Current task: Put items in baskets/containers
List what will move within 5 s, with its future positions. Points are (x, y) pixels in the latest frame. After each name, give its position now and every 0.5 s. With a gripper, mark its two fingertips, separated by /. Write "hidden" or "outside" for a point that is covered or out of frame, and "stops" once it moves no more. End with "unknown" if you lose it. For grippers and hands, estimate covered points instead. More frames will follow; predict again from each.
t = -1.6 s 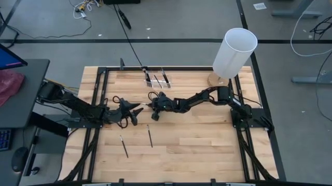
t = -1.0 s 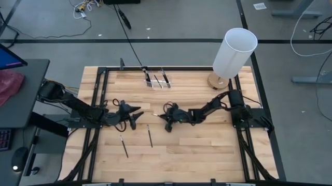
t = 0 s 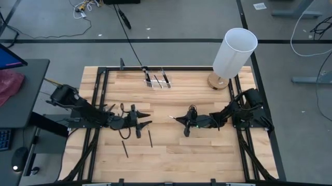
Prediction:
thin black makeup brush: (178, 120) (175, 122) (171, 125) (170, 125) (170, 125) (159, 98) (150, 77) (153, 79) stops
robot's left gripper: (151, 116)/(152, 121) (156, 120)/(157, 126) (169, 121)/(169, 127) (170, 122)/(170, 128) (170, 125)/(170, 126) (161, 99)/(161, 100) (153, 70)/(153, 70) (157, 76)/(158, 76) (156, 77)/(157, 77) (156, 70)/(159, 73) (148, 83)/(149, 84)
robot's right gripper: (176, 119)/(176, 119) (174, 120)/(174, 119) (171, 125)/(171, 125) (171, 125)/(171, 125) (171, 126)/(171, 125) (180, 119)/(181, 115) (179, 118)/(179, 114) (178, 118)/(179, 114) (178, 118)/(179, 114) (178, 118)/(179, 114) (175, 118)/(176, 114)

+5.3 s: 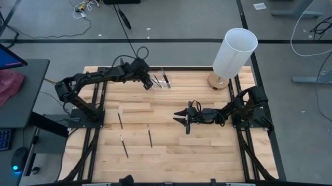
thin black makeup brush: (120, 119) (120, 119) (120, 119) (120, 119) (120, 119) (120, 119) hidden hidden (122, 118) (130, 125) hidden
robot's left gripper: (149, 76)/(149, 76) (149, 71)/(150, 71) (150, 74)/(150, 74) (151, 71)/(151, 71) (143, 93)/(143, 93) (130, 109)/(131, 109) (117, 112)/(124, 114) (118, 114)/(123, 115) (124, 115)/(125, 115) (134, 123)/(135, 123) (142, 122)/(143, 122)

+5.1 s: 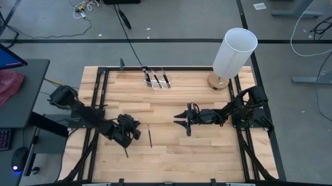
robot's left gripper: (140, 122)/(141, 123) (133, 122)/(137, 127) (132, 122)/(134, 124) (134, 125)/(134, 125) (137, 126)/(137, 126) (137, 123)/(138, 125) (134, 118)/(138, 123) (128, 114)/(132, 118) (131, 116)/(134, 121) (131, 119)/(134, 124) (134, 121)/(135, 123)

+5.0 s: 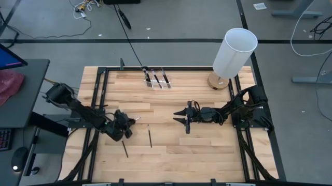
thin black makeup brush: (131, 121) (132, 122) (137, 124) (143, 124) (143, 124) (143, 125) (159, 119) (175, 113) (191, 108) (201, 105) (208, 95)
robot's left gripper: (134, 121)/(135, 123) (135, 123)/(135, 123) (140, 127)/(140, 127) (147, 124)/(147, 124) (148, 124)/(148, 124) (148, 124)/(148, 125) (148, 124)/(148, 126) (147, 123)/(147, 130) (146, 118)/(147, 127) stops
robot's right gripper: (173, 118)/(174, 114) (173, 118)/(173, 114) (172, 121)/(172, 116) (162, 125)/(162, 120) (148, 126)/(148, 121) (148, 125)/(148, 125) (148, 126)/(148, 126) (155, 123)/(155, 123) (173, 85)/(173, 85) (192, 101)/(193, 99) (194, 93)/(198, 89)

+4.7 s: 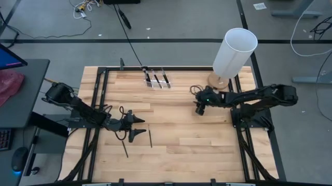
thin black makeup brush: (203, 104) (211, 90) (213, 85) (211, 85) (210, 85) (210, 86) hidden (209, 85) hidden hidden hidden
robot's right gripper: (193, 102)/(196, 97) (195, 86)/(199, 83) (196, 87)/(199, 84) (198, 82)/(199, 82) (202, 77)/(202, 77) (197, 87)/(197, 87) (196, 84)/(196, 84) (198, 79)/(203, 77) (199, 82)/(202, 81) (197, 88)/(198, 88) (197, 110)/(198, 109)

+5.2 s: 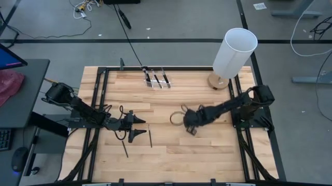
thin black makeup brush: hidden hidden hidden (186, 122) (185, 121) (182, 122) (174, 125) (171, 126) stops
robot's left gripper: (146, 122)/(147, 131) (146, 122)/(147, 131) (146, 122)/(147, 131) (146, 122)/(147, 131) (146, 122)/(147, 130) (151, 122)/(151, 132) (154, 120)/(154, 130) (167, 121)/(167, 132) (169, 121)/(169, 129) (169, 125)/(169, 128) (169, 128)/(169, 128)
robot's right gripper: (193, 121)/(194, 121) (189, 126)/(189, 125) (181, 127)/(183, 120) (184, 122)/(185, 118) (183, 122)/(183, 121) (176, 122)/(176, 121) (172, 124)/(172, 124) (170, 127)/(170, 127) stops

